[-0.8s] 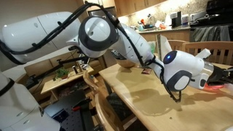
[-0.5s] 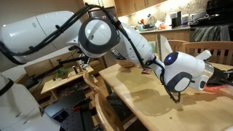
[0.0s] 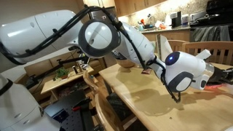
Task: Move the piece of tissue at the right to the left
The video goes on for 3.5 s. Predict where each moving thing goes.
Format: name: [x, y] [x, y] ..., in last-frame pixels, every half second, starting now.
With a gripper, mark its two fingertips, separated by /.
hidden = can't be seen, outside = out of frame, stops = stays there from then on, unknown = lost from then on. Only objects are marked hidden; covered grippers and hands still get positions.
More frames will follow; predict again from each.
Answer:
gripper: [232, 82]/[232, 82] outside outside outside outside outside outside outside

